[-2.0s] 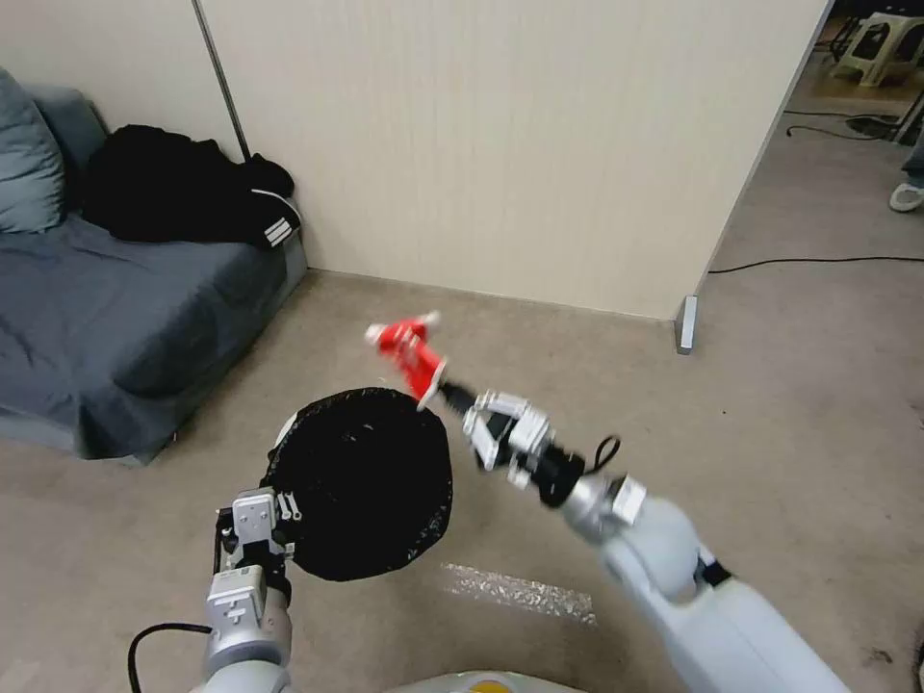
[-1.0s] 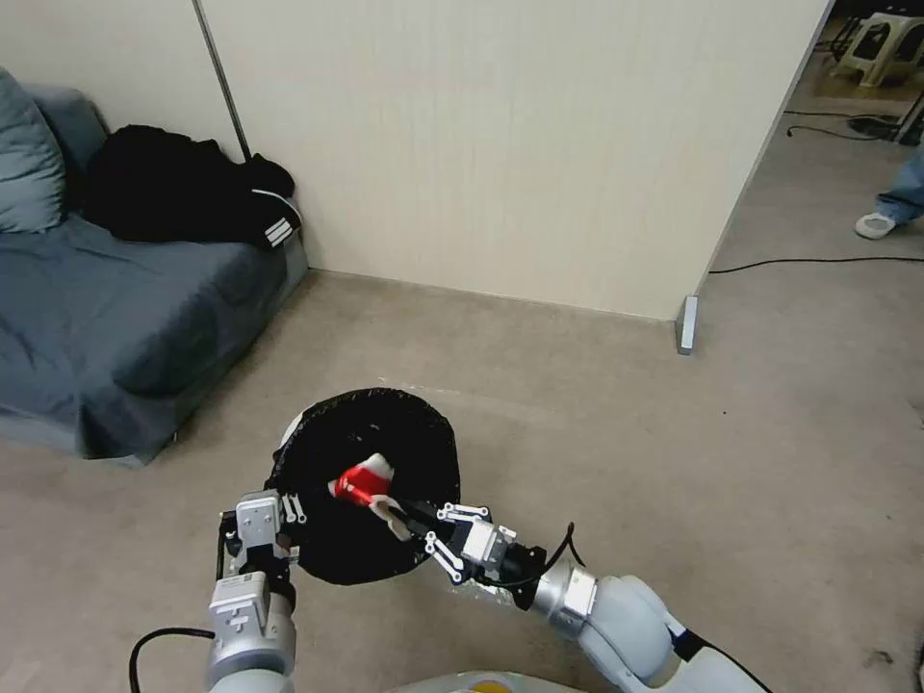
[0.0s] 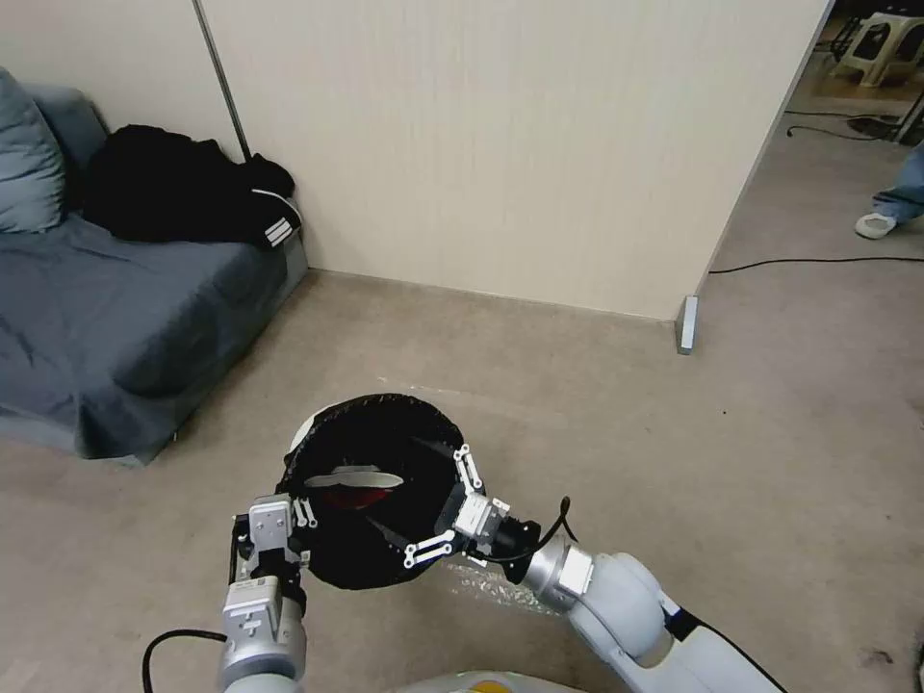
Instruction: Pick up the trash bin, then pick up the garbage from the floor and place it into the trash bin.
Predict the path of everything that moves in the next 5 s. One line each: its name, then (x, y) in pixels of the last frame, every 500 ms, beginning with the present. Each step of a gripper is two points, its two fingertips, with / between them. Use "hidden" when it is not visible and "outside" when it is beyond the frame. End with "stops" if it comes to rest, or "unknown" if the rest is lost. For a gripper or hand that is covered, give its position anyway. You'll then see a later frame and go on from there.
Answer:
small white drink bottle: hidden hidden hidden hidden hidden (87, 323) (168, 296) (296, 255) (397, 238) (461, 234) (468, 234)
long brown and yellow snack wrapper: hidden hidden hidden hidden hidden hidden hidden (205, 254) (317, 228) (386, 217) (393, 217)
robot's right gripper: (414, 440)/(370, 517) (462, 382)/(397, 457) (575, 383)/(499, 410) (595, 398)/(520, 416) (600, 391)/(524, 411) (603, 389)/(527, 409) (598, 392)/(523, 411) (596, 390)/(522, 410) (598, 385)/(524, 404) stops

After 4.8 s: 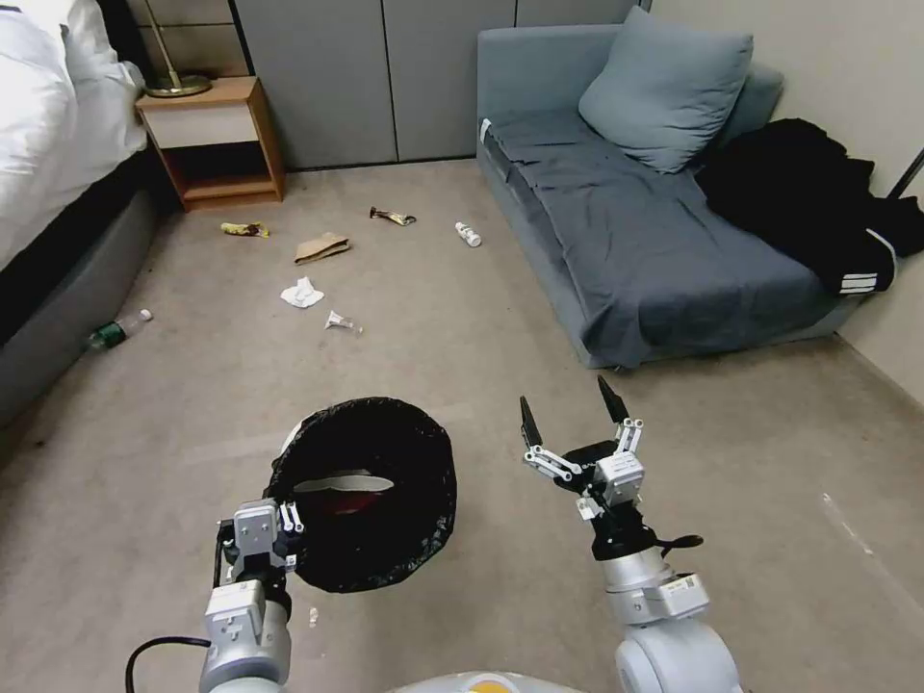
small white drink bottle: (468, 234) (468, 234) (466, 240) (466, 264) (468, 305) (468, 348) (468, 410) (469, 469) (472, 484) stops
long brown and yellow snack wrapper: (393, 217) (393, 217) (390, 221) (384, 244) (377, 279) (368, 315) (355, 367) (344, 414) (344, 424) stops

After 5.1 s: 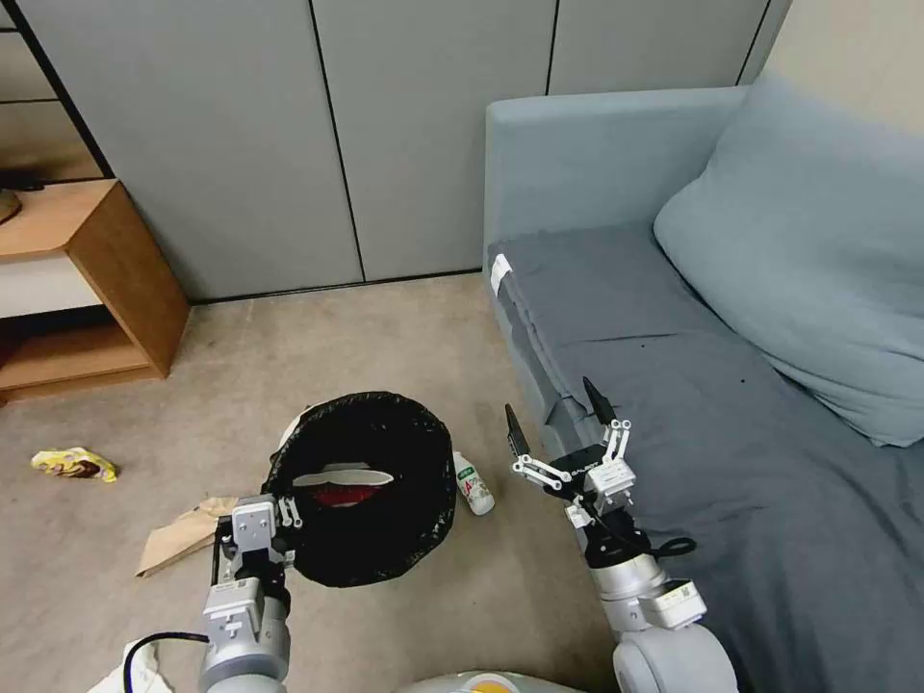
small white drink bottle: (472, 484) (472, 484) (472, 484) (472, 484) (472, 484) (476, 483) (479, 482) (481, 481) (484, 478) (469, 397) (401, 345)
robot's left gripper: (276, 469)/(277, 469) (264, 462)/(265, 462) (256, 463)/(257, 462) (257, 468)/(258, 468) (261, 472)/(262, 472) (259, 476)/(260, 476) (259, 479)/(260, 479) (260, 479)/(260, 479) (260, 479)/(261, 479) (265, 481)/(265, 481) (270, 485)/(271, 485)
robot's right gripper: (584, 382)/(509, 409) (569, 364)/(501, 388) (525, 374)/(470, 393) (490, 416)/(443, 432) (489, 463)/(448, 483) (504, 478)/(465, 498) (511, 484)/(473, 504) (504, 487)/(482, 500) (502, 487)/(485, 498) (482, 399)/(462, 407) (425, 323)/(398, 341)

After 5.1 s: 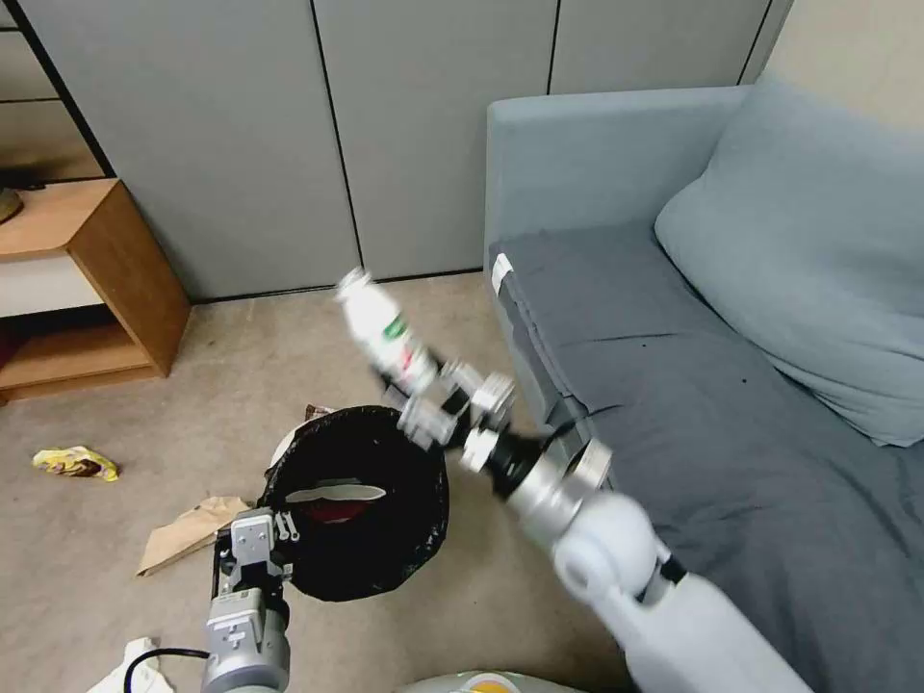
trash bin with black liner: (355, 502) (356, 500) (357, 498) (357, 496) (360, 500) (357, 499) (352, 495) (348, 489) stops
crumpled red and white paper cup: (336, 504) (337, 501) (338, 498) (340, 491) (343, 496) (342, 496) (339, 493) (335, 486) stops
small white drink bottle: (387, 335) (367, 407) (347, 472) (331, 502) (334, 507) (333, 508) (330, 505) (327, 499) stops
long brown and yellow snack wrapper: (344, 424) (344, 424) (344, 424) (344, 424) (344, 424) (344, 424) (355, 423) (414, 414) (473, 405) (525, 403) (544, 404)
robot's left gripper: (271, 484)/(271, 484) (272, 482)/(272, 481) (271, 480)/(271, 479) (271, 476)/(271, 476) (277, 479)/(277, 479) (278, 486)/(278, 486) (267, 480)/(268, 480) (265, 477)/(266, 477) (257, 467)/(257, 467) stops
robot's right gripper: (407, 343)/(380, 365) (365, 450)/(341, 476) (374, 466)/(345, 499) (390, 466)/(343, 527) (407, 423)/(351, 495) (512, 340)/(436, 383) (544, 374)/(471, 397) (551, 372)/(478, 392) (554, 363)/(482, 384) stops

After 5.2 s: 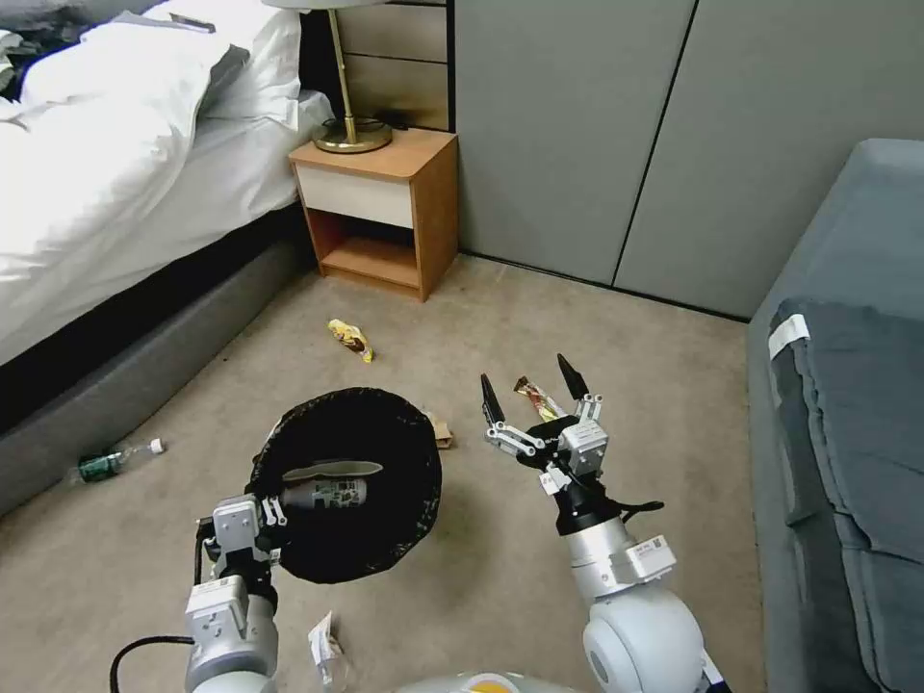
long brown and yellow snack wrapper: (544, 404) (544, 404) (549, 427) (553, 450) stops
robot's right gripper: (559, 359)/(486, 379) (559, 359)/(486, 379) (558, 360)/(485, 380) (559, 359)/(485, 380) (591, 344)/(520, 364) (587, 363)/(531, 377) (565, 398)/(521, 413) (576, 420)/(537, 437) (583, 435)/(544, 450) (582, 457)/(544, 473) (574, 459)/(556, 466)

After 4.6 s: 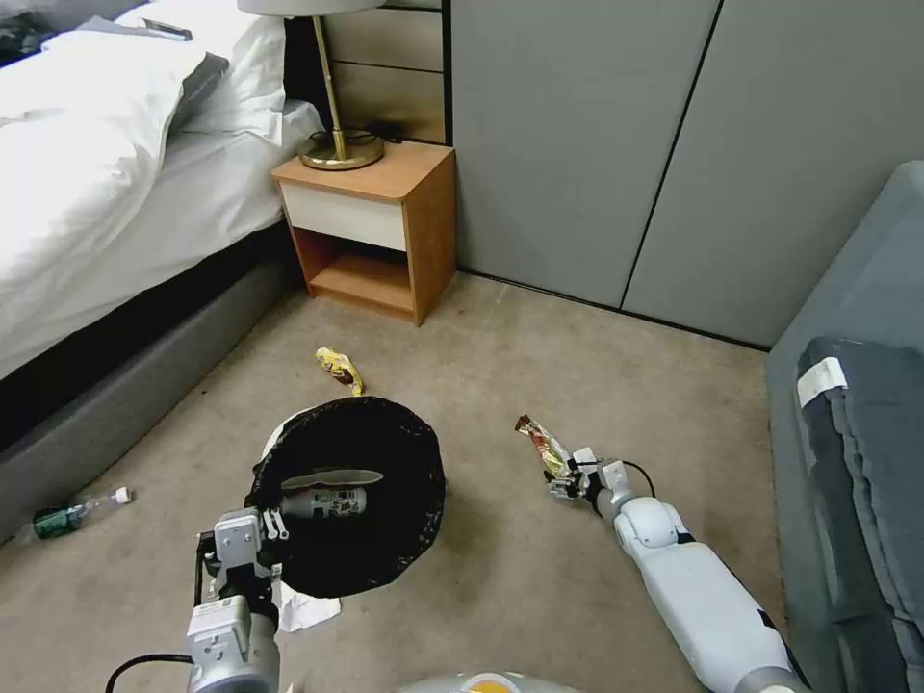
long brown and yellow snack wrapper: (549, 449) (552, 443) (550, 443) (492, 347) (356, 341) (303, 442) (336, 451) (343, 496) (344, 507) (339, 510) (336, 511)
robot's left gripper: (260, 480)/(260, 480) (260, 480)/(260, 480) (260, 480)/(260, 480) (267, 481)/(268, 481) (283, 480)/(283, 480) (279, 476)/(279, 476) (276, 472)/(276, 472) (276, 469)/(276, 469) (276, 468)/(276, 468) (273, 473)/(273, 473) (267, 473)/(267, 472)
robot's right gripper: (580, 458)/(547, 471) (572, 460)/(559, 465) (566, 462)/(565, 462) (517, 352)/(517, 352) (358, 411)/(358, 411) (352, 484)/(352, 484) (380, 496)/(379, 498) (397, 482)/(371, 524) (414, 462)/(368, 535) (478, 336)/(404, 397) (549, 368)/(478, 389)

